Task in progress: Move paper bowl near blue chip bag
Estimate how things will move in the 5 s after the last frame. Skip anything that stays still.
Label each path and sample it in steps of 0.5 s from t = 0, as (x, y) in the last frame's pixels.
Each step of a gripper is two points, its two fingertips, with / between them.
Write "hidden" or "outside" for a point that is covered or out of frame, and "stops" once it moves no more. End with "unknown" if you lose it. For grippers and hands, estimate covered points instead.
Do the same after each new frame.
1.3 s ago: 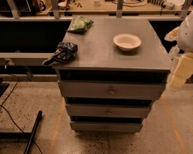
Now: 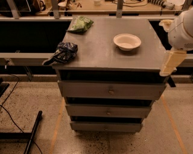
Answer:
white paper bowl: (127, 42) (127, 42) (127, 42) (127, 42) (127, 42) (127, 42) (127, 42) (127, 42) (128, 39) (125, 33) (110, 34)
robot gripper: (160, 24)/(163, 75) (152, 20)/(155, 65) (152, 17)/(153, 60) (148, 21)/(149, 62) (144, 25)/(146, 64) (140, 29)/(142, 60) (136, 32)/(138, 57) (134, 36)/(134, 53) (132, 39)/(132, 49) (128, 38)/(129, 44) (114, 38)/(116, 44)

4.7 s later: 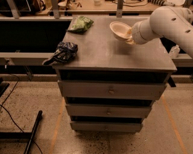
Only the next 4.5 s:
white paper bowl: (122, 31) (104, 35) (94, 43) (89, 47) (87, 50) stops
blue chip bag: (62, 54) (62, 54) (62, 54) (59, 54) (57, 54) stops
robot gripper: (125, 35)/(126, 42) (109, 39)/(110, 45) (100, 46)/(101, 51) (95, 50)/(97, 55) (93, 51)/(96, 57) (87, 40)/(103, 60) (90, 39)/(105, 58) (101, 40)/(109, 51) (122, 31)/(124, 37) (119, 27)/(126, 41)

